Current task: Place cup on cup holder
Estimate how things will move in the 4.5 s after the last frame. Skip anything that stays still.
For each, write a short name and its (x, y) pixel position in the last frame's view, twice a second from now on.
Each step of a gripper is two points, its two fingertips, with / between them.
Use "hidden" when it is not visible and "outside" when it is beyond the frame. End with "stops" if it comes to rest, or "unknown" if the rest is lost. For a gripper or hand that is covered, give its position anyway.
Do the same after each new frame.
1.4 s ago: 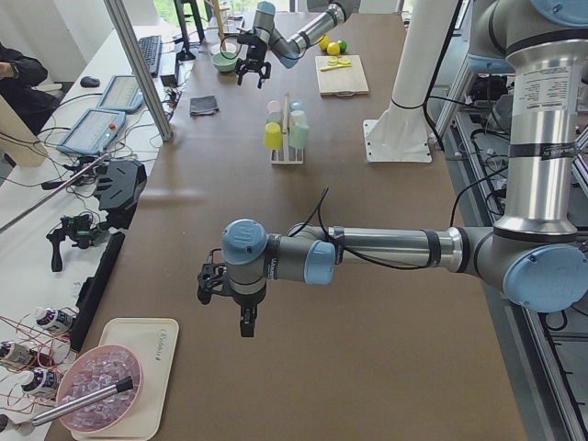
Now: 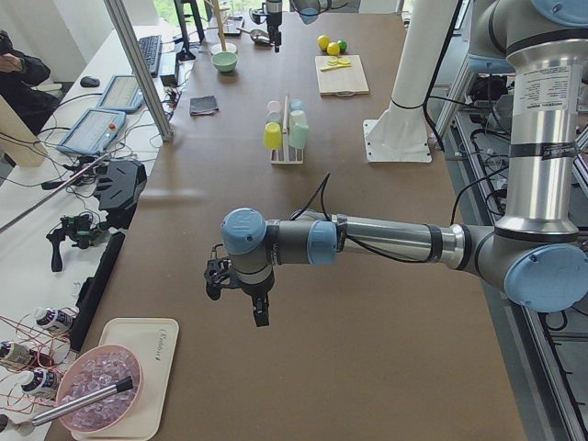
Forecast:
robot's right gripper: (275, 54)/(270, 45) (288, 35)/(284, 27) (299, 22)/(296, 15) (301, 18)/(299, 11) (299, 13)/(298, 6) (300, 12)/(300, 4) stops

